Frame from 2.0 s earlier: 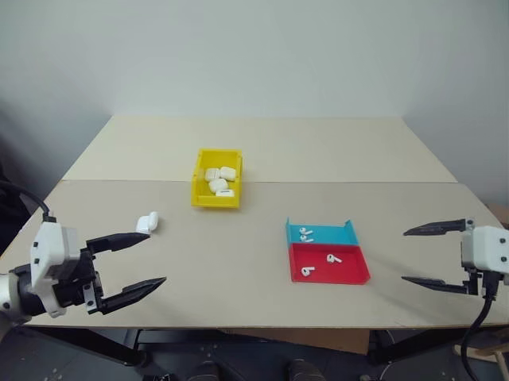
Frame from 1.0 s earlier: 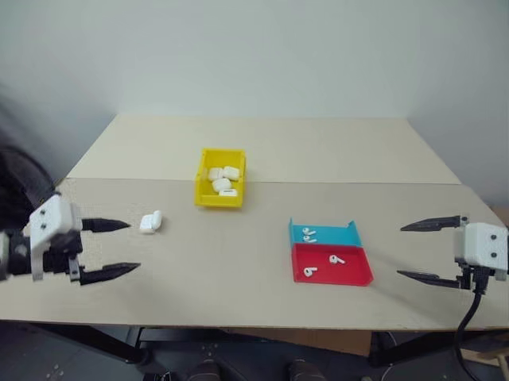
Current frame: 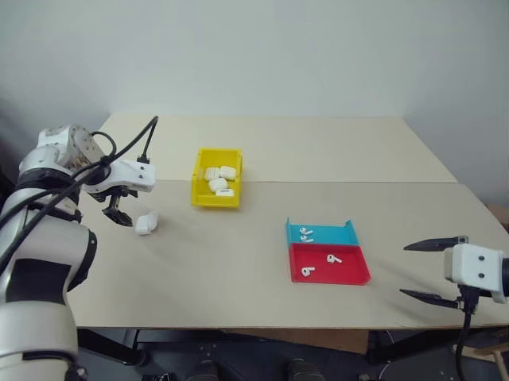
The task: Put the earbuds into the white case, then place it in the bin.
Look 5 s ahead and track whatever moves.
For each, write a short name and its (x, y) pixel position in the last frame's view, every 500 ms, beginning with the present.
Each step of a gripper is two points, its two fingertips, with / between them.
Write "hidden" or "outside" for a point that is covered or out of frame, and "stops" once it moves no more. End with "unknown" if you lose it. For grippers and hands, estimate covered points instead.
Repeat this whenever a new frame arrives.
white earbud charging case: (147, 223) (147, 223) (147, 223) (147, 223) (147, 223) (147, 223) (147, 223) (147, 223) (149, 216) (190, 207) (231, 213)
left gripper: (138, 198)/(133, 225) (143, 206)/(141, 232) (145, 213)/(144, 238) (148, 214)/(149, 239) (151, 215)/(152, 240) (152, 216)/(153, 242) (150, 216)/(150, 241) (149, 217)/(146, 237) (150, 210)/(148, 229) (189, 200)/(197, 225) (228, 206)/(246, 233)
right gripper: (403, 248)/(399, 290) (403, 244)/(397, 284) (401, 248)/(395, 287) (402, 248)/(395, 287) (404, 249)/(396, 287) (403, 254)/(394, 291) (398, 255)/(390, 293) (396, 260)/(389, 298) (394, 260)/(387, 298) (393, 238)/(384, 277) (390, 218)/(379, 258)

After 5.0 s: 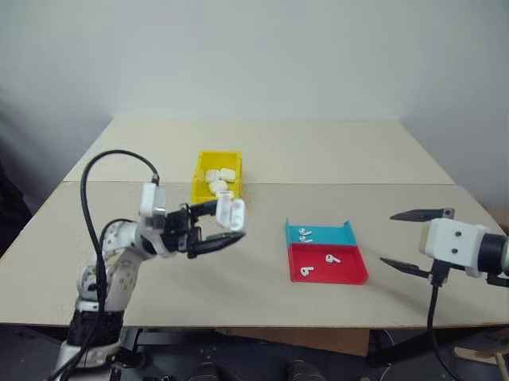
white earbud charging case: (231, 213) (237, 231) (243, 250) (245, 257) (247, 258) (247, 259) (247, 259) (247, 260) (248, 256) (258, 236) (279, 208)
white earbud: (334, 259) (334, 259) (334, 259) (334, 259) (334, 259) (334, 259) (331, 259) (331, 260) (331, 252) (331, 205) (324, 151)
left gripper: (228, 206)/(246, 233) (235, 222)/(250, 251) (241, 239)/(254, 269) (243, 246)/(256, 276) (245, 246)/(257, 277) (245, 247)/(258, 278) (245, 248)/(258, 278) (245, 248)/(258, 279) (246, 244)/(259, 276) (257, 224)/(271, 259) (278, 196)/(291, 234)
right gripper: (390, 218)/(379, 258) (366, 232)/(359, 266) (342, 245)/(340, 274) (330, 250)/(330, 274) (328, 252)/(328, 273) (327, 253)/(328, 268) (327, 256)/(328, 266) (327, 257)/(328, 265) (328, 248)/(327, 257) (329, 198)/(325, 211) (319, 142)/(315, 159)

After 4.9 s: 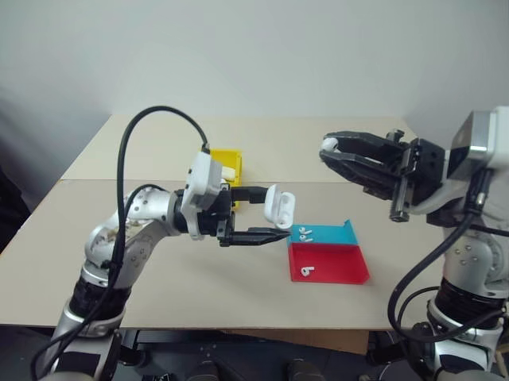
white earbud charging case: (279, 208) (280, 210) (281, 210) (281, 211) (269, 223) (240, 255) (237, 263) (240, 265) (241, 266) stops
white earbud: (329, 146) (304, 169) (291, 187) (290, 195) (275, 214) (245, 248) (242, 255) (245, 257) (246, 258) stops
left gripper: (278, 195)/(291, 233) (279, 199)/(292, 236) (281, 198)/(293, 237) (281, 199)/(294, 237) (268, 211)/(281, 247) (239, 243)/(249, 276) (237, 251)/(246, 284) (239, 251)/(249, 286) (240, 253)/(250, 287) stops
right gripper: (324, 137)/(320, 154) (299, 161)/(295, 177) (285, 177)/(284, 194) (285, 185)/(283, 202) (295, 183)/(293, 212) (306, 195)/(307, 216) (303, 212)/(305, 228) (301, 218)/(303, 234) (299, 221)/(302, 236) stops

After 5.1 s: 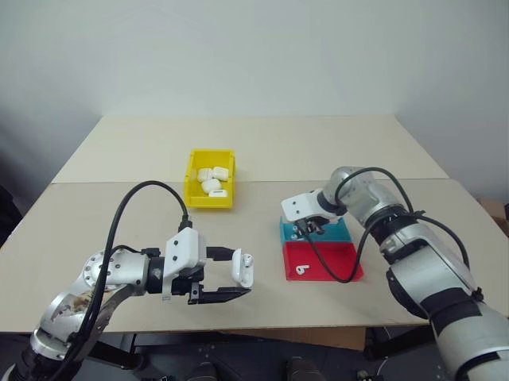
white earbud charging case: (243, 268) (243, 268) (243, 268) (250, 255) (269, 223) (287, 191) (287, 188) (287, 186) (284, 185) (282, 191) (291, 190)
white earbud: (248, 260) (248, 260) (248, 260) (256, 248) (275, 216) (294, 184) (295, 180) (294, 177) (291, 175) (289, 184) (297, 183)
white earbud: (299, 229) (299, 229) (299, 229) hidden hidden (335, 134) (304, 174) (292, 191) (290, 192) (289, 199) (297, 197)
left gripper: (242, 255)/(251, 290) (242, 255)/(251, 290) (242, 255)/(251, 290) (249, 242)/(259, 277) (268, 212)/(280, 246) (286, 181)/(300, 215) (286, 179)/(301, 213) (286, 177)/(301, 211) (283, 176)/(297, 210) (282, 182)/(295, 216) (289, 180)/(302, 211)
right gripper: (297, 224)/(298, 235) (297, 225)/(298, 233) (297, 225)/(298, 232) (304, 209)/(305, 215) (324, 166)/(321, 173) (343, 124)/(338, 131) (312, 158)/(305, 167) (298, 176)/(290, 188) (295, 182)/(283, 200) (321, 171)/(313, 190) (267, 159)/(265, 164)

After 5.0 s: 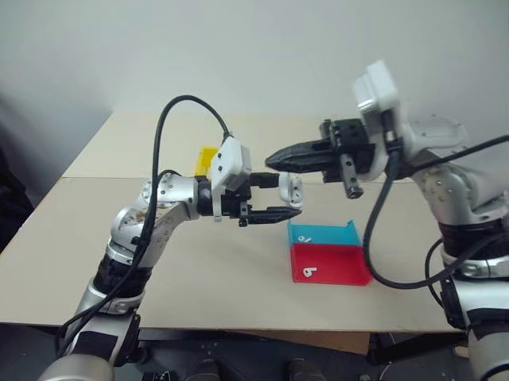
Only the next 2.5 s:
white earbud charging case: (291, 190) (276, 167) (261, 144) (233, 125) (228, 150) (222, 174)
left gripper: (289, 180)/(302, 211) (271, 159)/(288, 184) (253, 137)/(273, 157) (221, 120)/(245, 134) (206, 140)/(232, 156) (190, 160)/(218, 177)
right gripper: (267, 159)/(265, 164) (283, 151)/(280, 155) (298, 142)/(296, 146) (310, 159)/(307, 163) (331, 186)/(329, 190) (352, 213)/(350, 216)

